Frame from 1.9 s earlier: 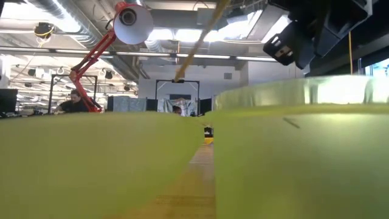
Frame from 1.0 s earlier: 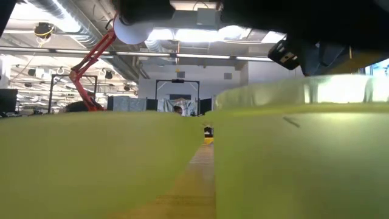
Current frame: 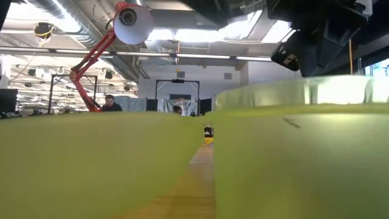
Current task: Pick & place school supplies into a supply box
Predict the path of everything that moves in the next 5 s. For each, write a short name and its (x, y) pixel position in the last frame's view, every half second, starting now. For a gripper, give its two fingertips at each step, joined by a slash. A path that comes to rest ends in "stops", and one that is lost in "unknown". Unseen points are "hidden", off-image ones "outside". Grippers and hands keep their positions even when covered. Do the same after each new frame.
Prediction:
robot's left gripper: (228, 23)/(217, 18) (162, 17)/(156, 13) (144, 47)/(140, 45) (144, 47)/(141, 46) (144, 47)/(141, 46) (145, 48)/(143, 47) (145, 48)/(142, 47) (148, 51)/(146, 50) (159, 82)/(159, 82) (163, 80)/(163, 80) (163, 81)/(162, 81)
robot's right gripper: (318, 71)/(305, 80) (355, 93)/(331, 103) outside outside (388, 133)/(349, 135) (380, 134)/(339, 136) (382, 143)/(343, 144) (335, 95)/(309, 102) (239, 76)/(233, 78) (225, 82)/(221, 83) (212, 101)/(210, 102)

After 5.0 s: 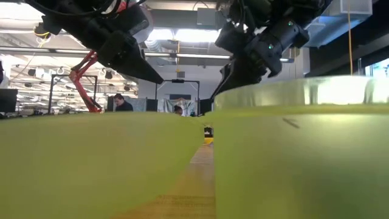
yellow highlighter: (208, 141) (208, 141) (208, 141) (208, 141) hidden hidden hidden (257, 73) (286, 76) hidden hidden
robot's right gripper: (212, 101)/(210, 102) (204, 107)/(203, 105) (200, 103)/(200, 102) (199, 104)/(200, 103) (198, 137)/(200, 134) (201, 143)/(202, 142) (207, 136)/(207, 136) (265, 84)/(262, 87) (330, 89)/(319, 93) (337, 140)/(325, 144) (330, 114)/(299, 124)

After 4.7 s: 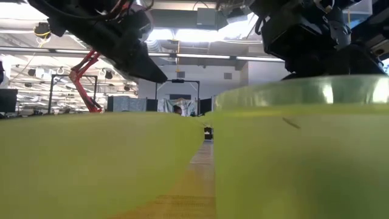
robot's left gripper: (164, 81)/(166, 80) (156, 86)/(159, 87) (147, 111)/(140, 116) (154, 125)/(148, 128) (155, 119)/(152, 121) (161, 121)/(155, 124) (161, 117)/(150, 125) (158, 126)/(145, 130) (155, 127)/(141, 130) (158, 126)/(144, 130) (154, 137)/(139, 140)
robot's right gripper: (336, 141)/(314, 147) (327, 84)/(297, 98) (318, 60)/(291, 76) (293, 73)/(273, 84) (295, 75)/(274, 85) (295, 75)/(274, 85) (295, 75)/(274, 85) (296, 75)/(274, 85) (288, 78)/(269, 87) (282, 76)/(264, 84) (280, 73)/(262, 82)

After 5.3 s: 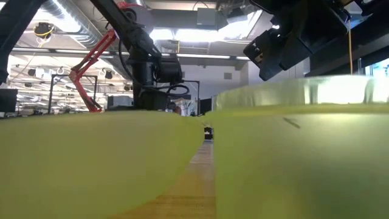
pink-handled scissors: hidden hidden hidden hidden hidden (224, 63) (271, 63) hidden hidden hidden hidden
translucent green supply box: (303, 151) (303, 151) (303, 151) (303, 151) (303, 151) (303, 151) (304, 144) (297, 119) (252, 134) (259, 149) (266, 160)
translucent green box lid: (92, 162) (92, 162) (92, 162) (92, 162) (92, 162) (92, 162) (94, 147) (91, 101) (55, 154) (62, 152) (67, 150)
robot's left gripper: (154, 137)/(140, 141) (136, 142)/(123, 142) (135, 142)/(129, 144) (133, 142)/(130, 143) (143, 126)/(142, 127) (194, 79)/(192, 79) (245, 104)/(240, 106) (250, 121)/(243, 124) (246, 121)/(237, 124) (231, 148)/(222, 151) (231, 140)/(219, 146)
robot's right gripper: (280, 73)/(262, 82) (280, 73)/(262, 82) (288, 80)/(269, 89) (289, 96)/(276, 103) (298, 136)/(290, 134) (290, 108)/(283, 107) (296, 110)/(290, 110) stops

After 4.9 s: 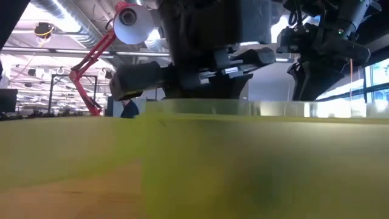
robot's left gripper: (229, 145)/(218, 151) (219, 144)/(204, 151) (236, 113)/(209, 123) (211, 64)/(201, 56) (181, 61)/(184, 60) (174, 66)/(176, 66) stops
robot's right gripper: (296, 110)/(291, 110) (296, 110)/(291, 110) (296, 110)/(291, 110) (265, 93)/(264, 94) (245, 98)/(250, 98) (228, 114)/(234, 116) (223, 134)/(230, 135) (229, 145)/(234, 145) (242, 148)/(243, 148) (255, 141)/(256, 141) (267, 138)/(267, 138)

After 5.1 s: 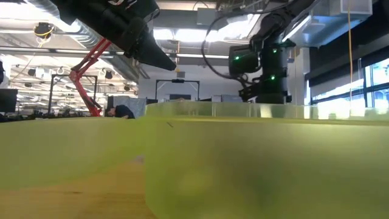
robot's right gripper: (274, 135)/(274, 135) (280, 111)/(280, 111) (272, 112)/(276, 113) (277, 112)/(286, 112) (279, 130)/(285, 129) (282, 135)/(289, 134) (284, 142)/(291, 142) (281, 144)/(282, 144) (277, 145)/(277, 145) (278, 144)/(278, 144) (269, 142)/(269, 142)

